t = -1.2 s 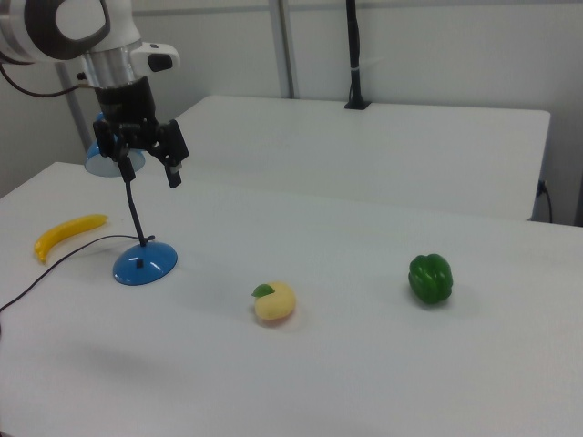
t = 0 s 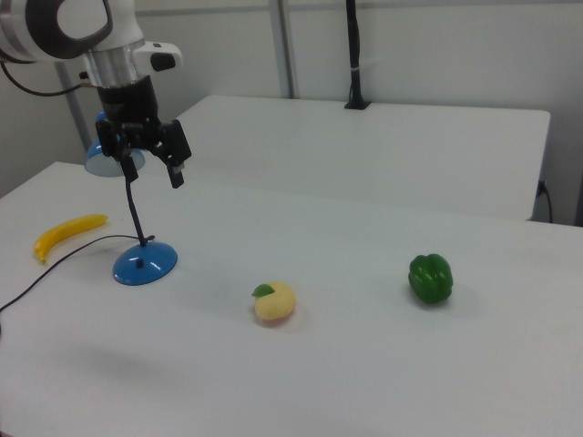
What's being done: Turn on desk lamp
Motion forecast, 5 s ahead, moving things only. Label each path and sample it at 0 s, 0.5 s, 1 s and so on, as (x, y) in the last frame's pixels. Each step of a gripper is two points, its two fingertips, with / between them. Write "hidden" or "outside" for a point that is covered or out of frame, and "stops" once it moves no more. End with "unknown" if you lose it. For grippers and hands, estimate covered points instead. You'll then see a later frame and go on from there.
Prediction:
black two-finger gripper: (132, 179)/(177, 186) (137, 186)/(169, 191) (143, 194)/(161, 196) (147, 202)/(153, 202) (145, 224)/(150, 224) (143, 246)/(148, 246) (141, 262)/(145, 262) stops

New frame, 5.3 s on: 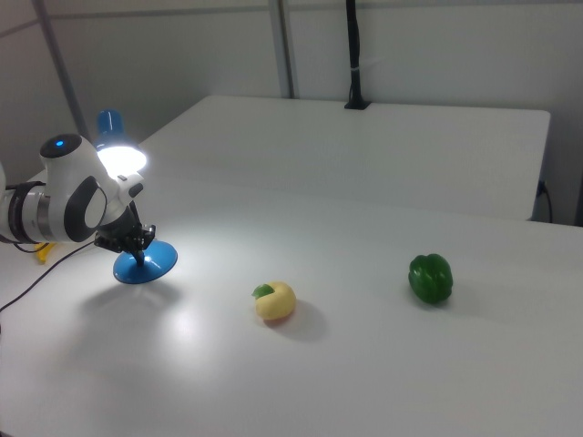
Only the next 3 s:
black two-finger gripper: (138, 263)/(142, 263) (136, 260)/(139, 260) (141, 240)/(146, 240) (147, 220)/(152, 220) (146, 207)/(162, 209) (143, 197)/(173, 202) (140, 190)/(180, 198)

